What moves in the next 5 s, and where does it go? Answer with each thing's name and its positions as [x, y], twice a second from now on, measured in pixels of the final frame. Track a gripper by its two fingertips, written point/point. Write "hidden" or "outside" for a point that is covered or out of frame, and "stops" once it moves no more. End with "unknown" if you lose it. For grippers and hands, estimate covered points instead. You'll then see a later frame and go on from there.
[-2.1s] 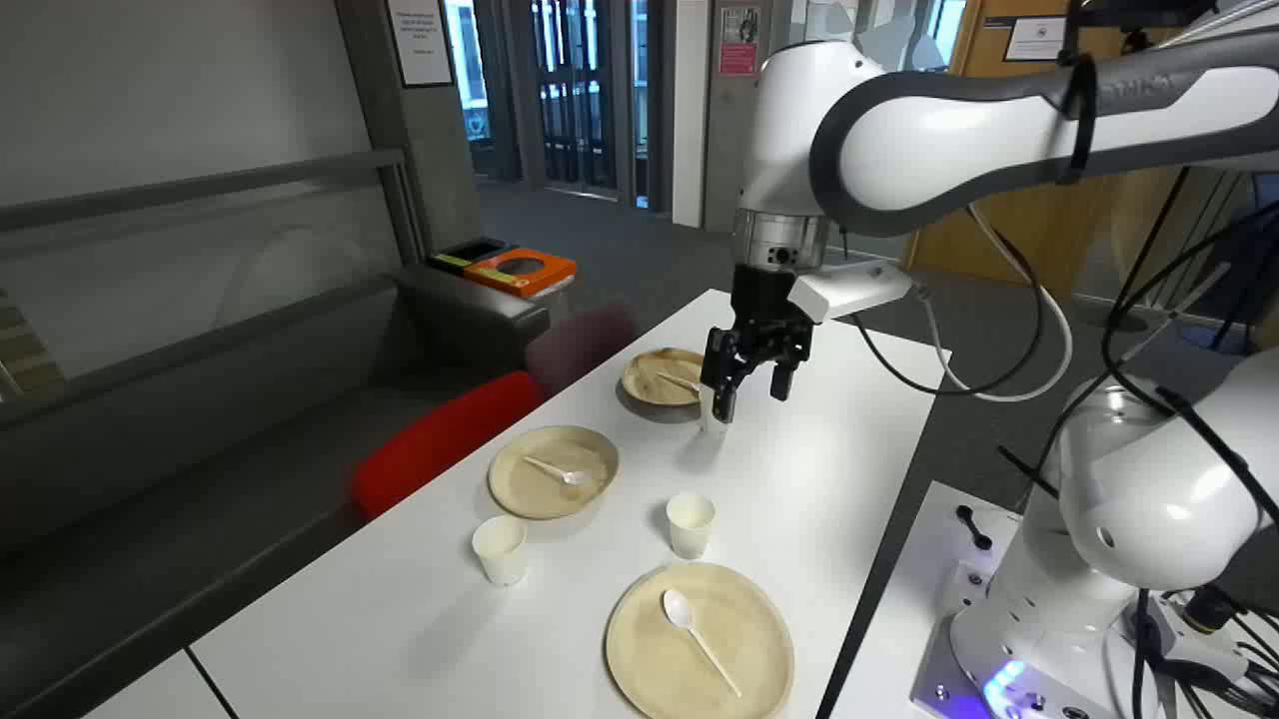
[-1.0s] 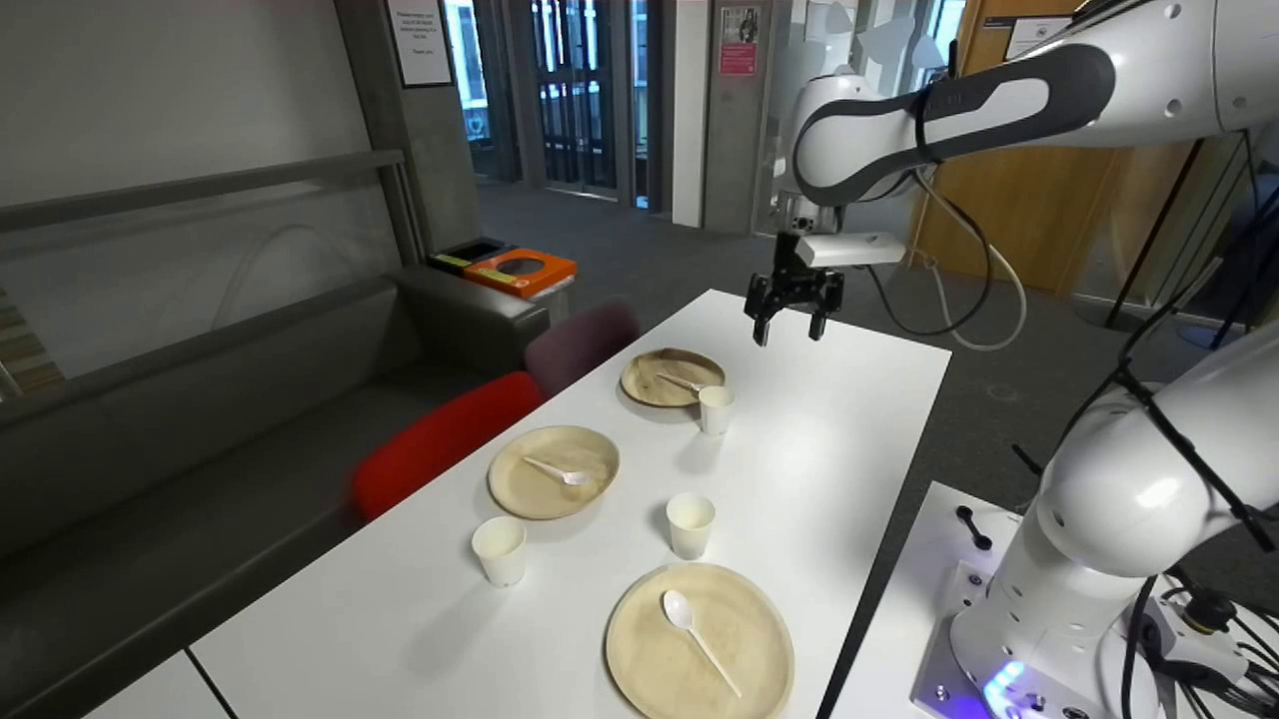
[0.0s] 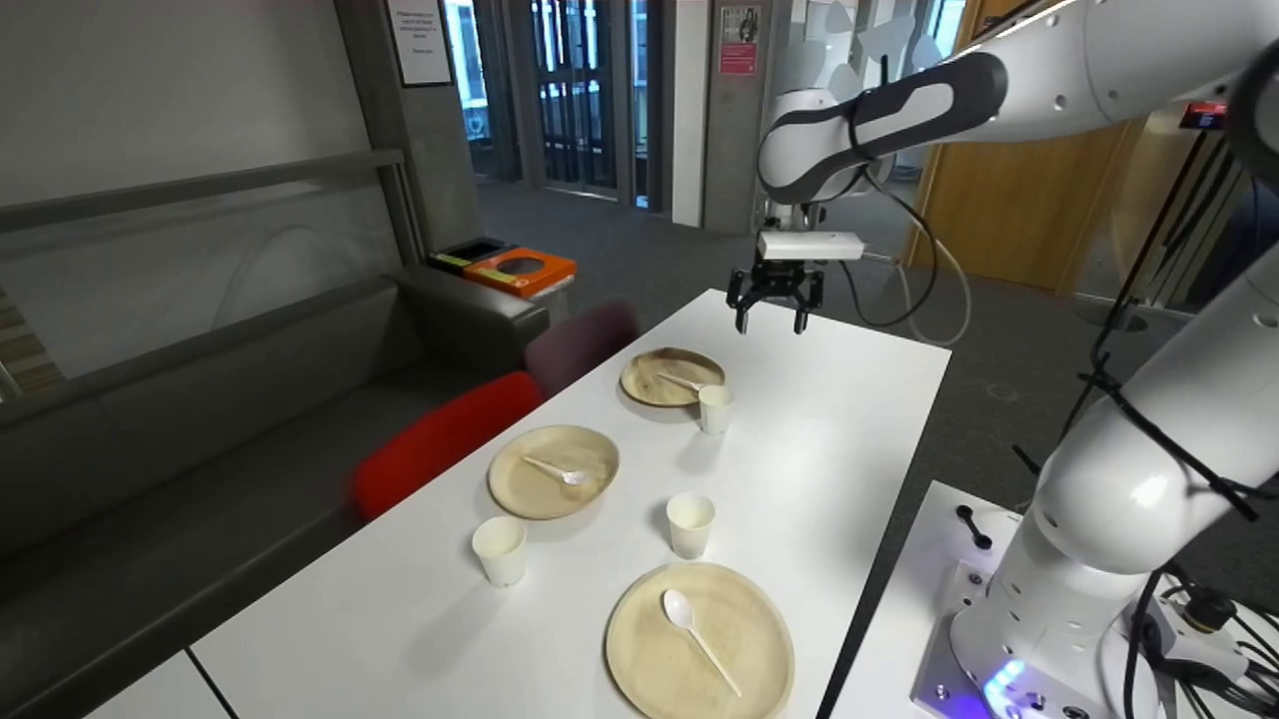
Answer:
white paper cup: [715, 407] [715, 407] [715, 407] [715, 407] [715, 407] [715, 407] [717, 407] [731, 400] [754, 391] [775, 386] [789, 387]
gripper: [795, 333]/[744, 334] [769, 336]/[724, 336] [748, 369]/[707, 370] [759, 388]/[718, 390] [760, 390]/[720, 393] [751, 396]/[722, 399] [740, 401]/[735, 402] [741, 387]/[740, 387] [786, 381]/[785, 381] [805, 369]/[804, 369] [810, 387]/[808, 386]

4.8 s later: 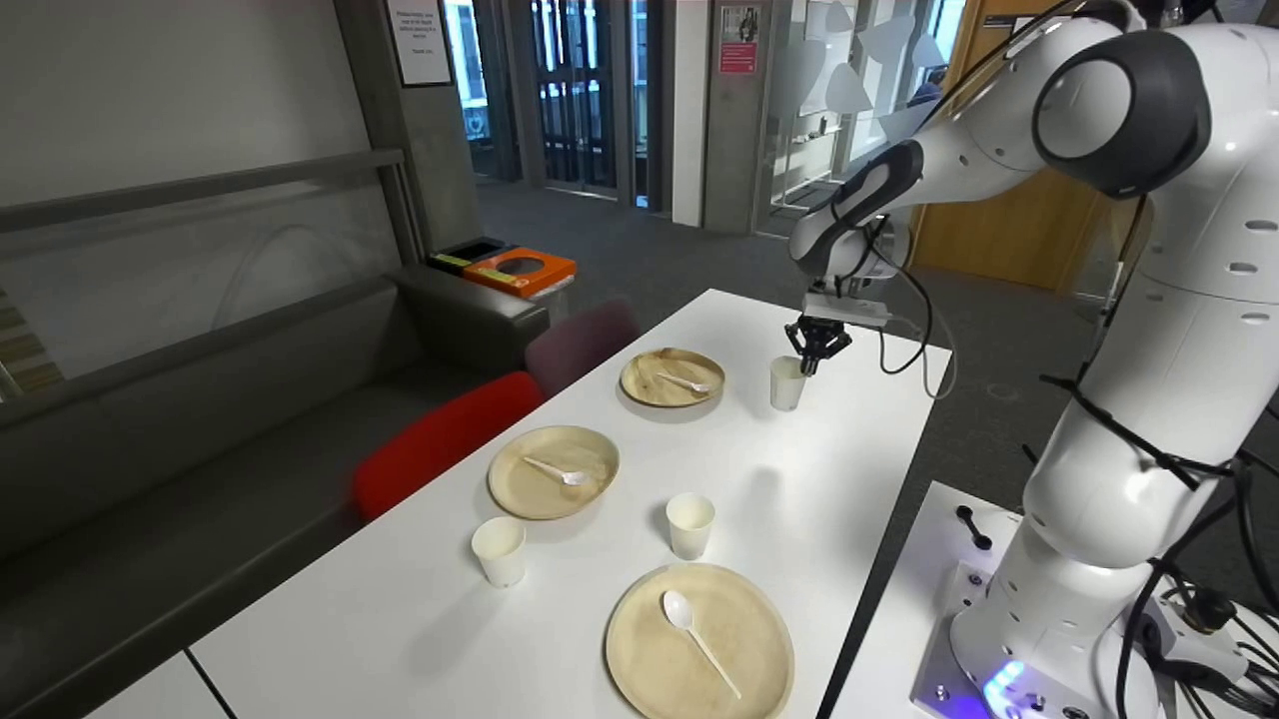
gripper: [808, 375]/[806, 375] [815, 401]/[814, 401] [818, 401]/[813, 400] [825, 397]/[798, 392] [823, 366]/[779, 360] [779, 390]/[736, 401] [755, 407]/[722, 436] [757, 413]/[724, 442] [761, 427]/[729, 457] [747, 454]/[718, 487] [739, 475]/[713, 512]

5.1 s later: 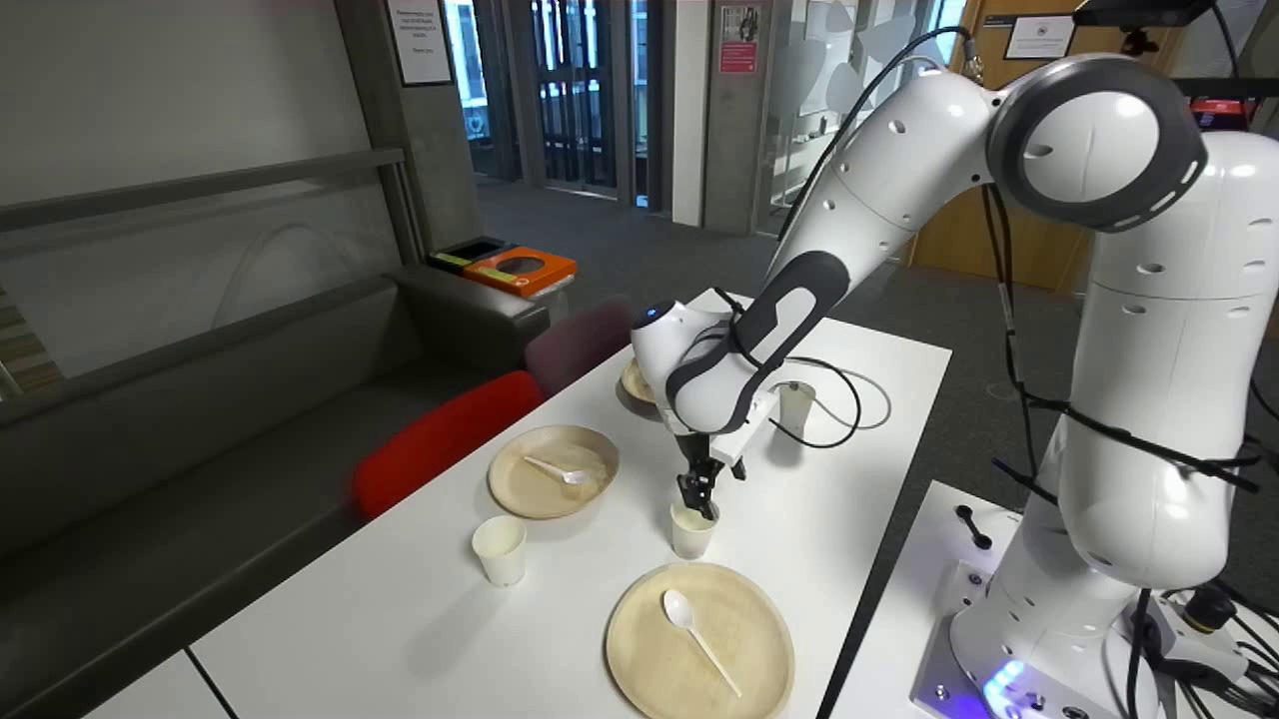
white paper cup: [691, 527] [701, 529] [729, 483] [757, 446] [781, 411] [794, 367] [801, 360] [798, 363] [789, 373] [780, 383] [763, 390]
gripper: [738, 479]/[712, 516] [731, 501]/[715, 524] [740, 465]/[738, 467] [787, 438]/[785, 439] [799, 406]/[798, 406] [815, 363]/[813, 362] [823, 361]/[821, 360] [815, 364]/[813, 364] [793, 379]/[791, 379] stops

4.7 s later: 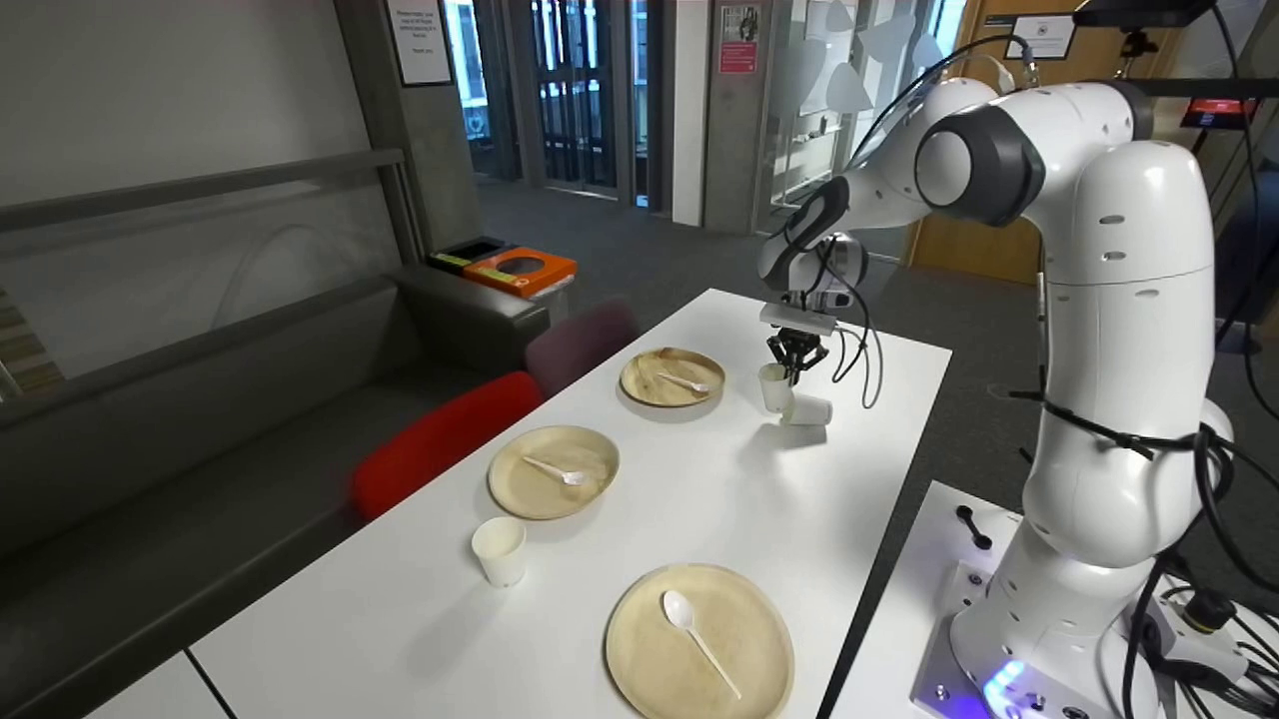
white paper cup: [775, 387] [752, 392] [725, 415] [712, 437] stops
gripper: [792, 385]/[790, 385] [784, 384]/[782, 383] [740, 410]/[738, 410] [734, 437]/[732, 437] [745, 435]/[726, 433] [776, 403]/[734, 398] [833, 384]/[789, 389] [836, 368]/[797, 376] [821, 382]/[789, 395] [835, 383]/[806, 396] [836, 389]/[813, 400]

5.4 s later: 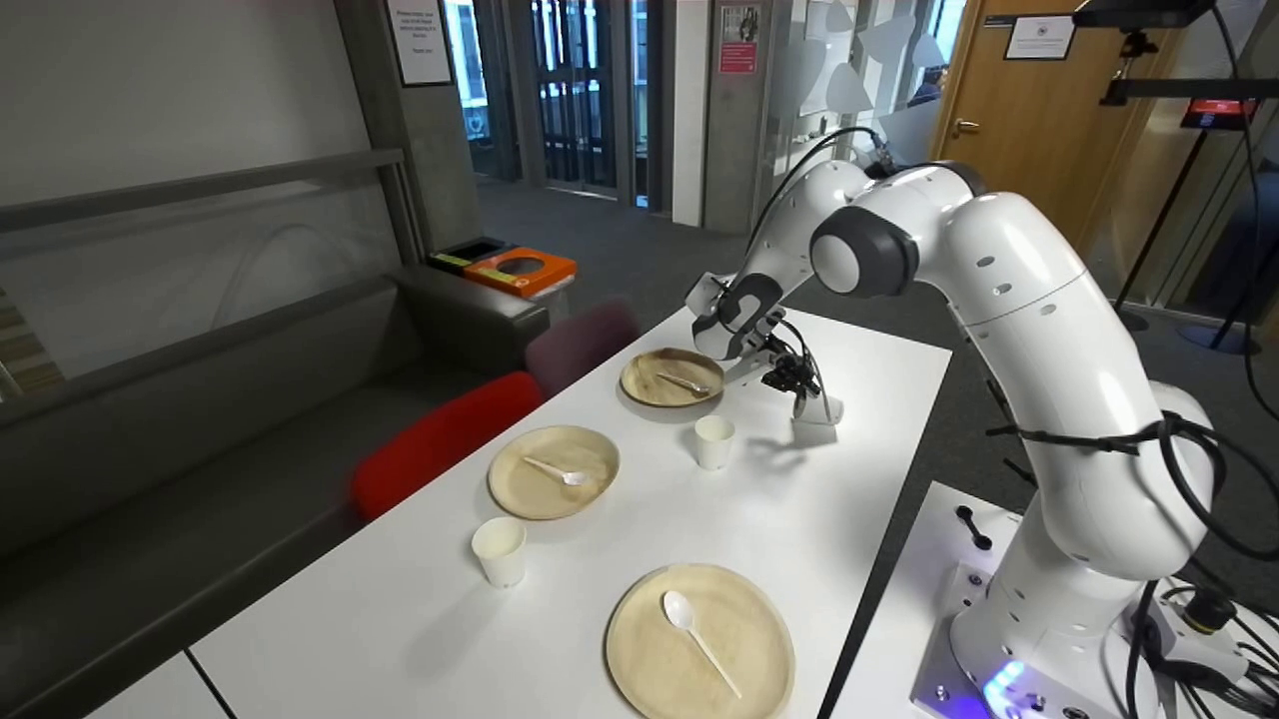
white paper cup: [817, 409] [804, 409] [793, 410] [782, 411] [771, 411] [755, 417] [747, 419] [757, 409] stops
gripper: [820, 393]/[809, 397] [797, 398]/[796, 398] [789, 399]/[788, 400] [788, 399]/[787, 399] [782, 403]/[781, 403] [769, 411]/[768, 410] [764, 422]/[763, 421] [775, 414]/[774, 413] [777, 403]/[777, 402] [779, 409]/[767, 399] [786, 411]/[757, 387]

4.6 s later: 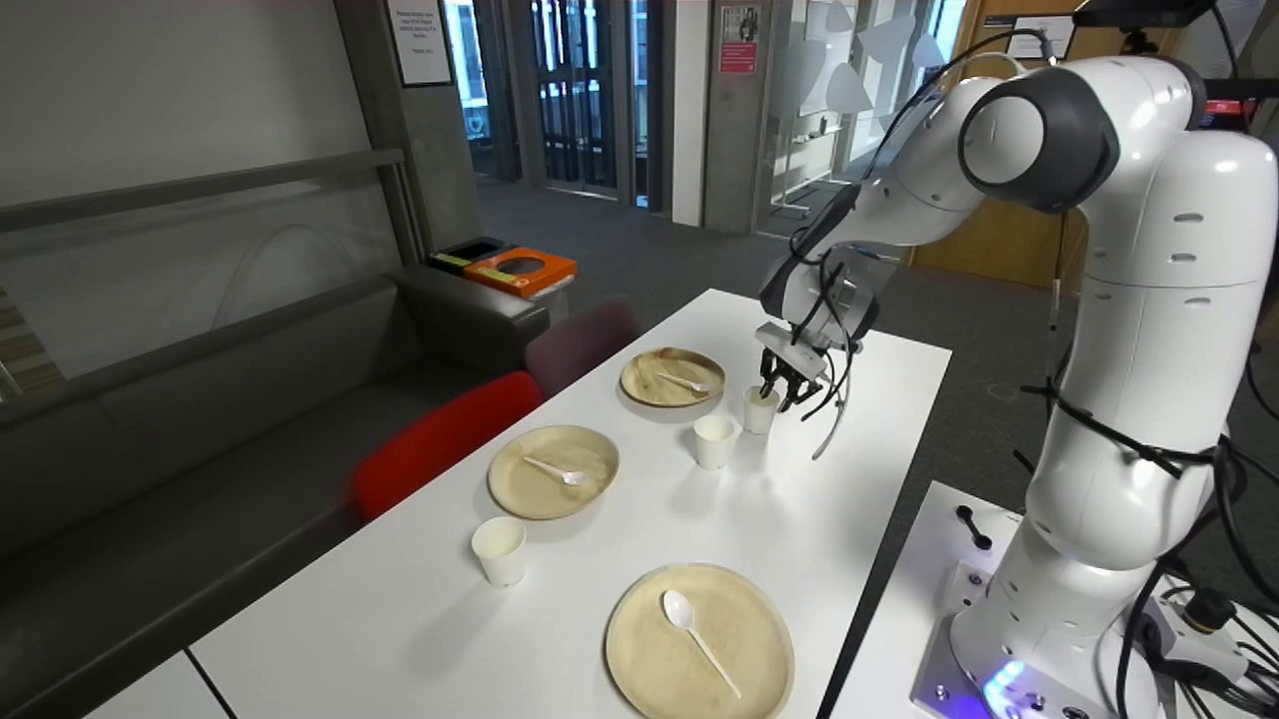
white paper cup: [712, 441] [712, 441] [712, 441] [712, 441] [712, 441] [711, 443] [714, 449] [721, 436] [731, 407] [743, 378] [753, 372]
gripper: [781, 411]/[765, 398] [787, 409]/[754, 384] [768, 420]/[729, 398] [750, 435]/[707, 418] [759, 443]/[715, 429] [752, 447]/[723, 438] [740, 444]/[737, 443] [741, 436]/[740, 436] [754, 396]/[753, 396] [765, 370]/[764, 370] [774, 367]/[773, 366]

